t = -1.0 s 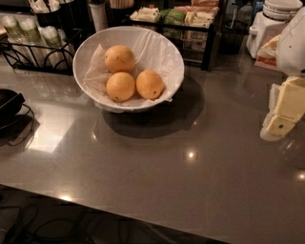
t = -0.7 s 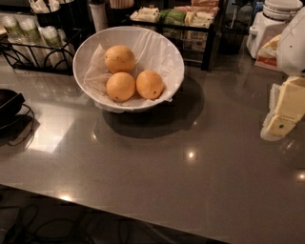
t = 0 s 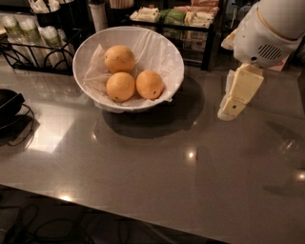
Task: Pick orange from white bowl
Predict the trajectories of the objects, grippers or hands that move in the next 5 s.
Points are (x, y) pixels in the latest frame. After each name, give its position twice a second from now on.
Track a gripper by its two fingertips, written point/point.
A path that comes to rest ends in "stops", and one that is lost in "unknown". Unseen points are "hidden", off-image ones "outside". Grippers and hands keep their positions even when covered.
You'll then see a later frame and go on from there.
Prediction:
robot gripper with cream fingers: (224, 117)/(223, 45) (218, 115)/(218, 45) (203, 111)/(209, 45) (187, 96)/(196, 36) (172, 89)/(184, 35) (158, 86)/(173, 38) (143, 83)/(163, 41) (142, 86)/(161, 45) (138, 96)/(155, 55) (138, 98)/(155, 57) (138, 97)/(153, 60)

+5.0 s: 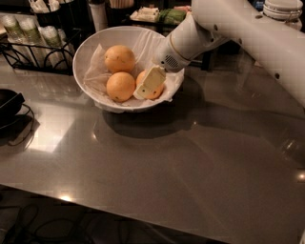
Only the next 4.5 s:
orange: (150, 84) (150, 84) (150, 84) (150, 84) (150, 85) (149, 86) (149, 86) (149, 81) (147, 70) (135, 52)
robot gripper with cream fingers: (138, 97)/(153, 60) (139, 99)/(154, 63) (140, 102)/(155, 64) (139, 101)/(154, 67) (139, 97)/(152, 72) (139, 97)/(152, 73) (139, 97)/(152, 73) (139, 94)/(151, 68) (137, 84)/(150, 54) (124, 70)/(135, 33)

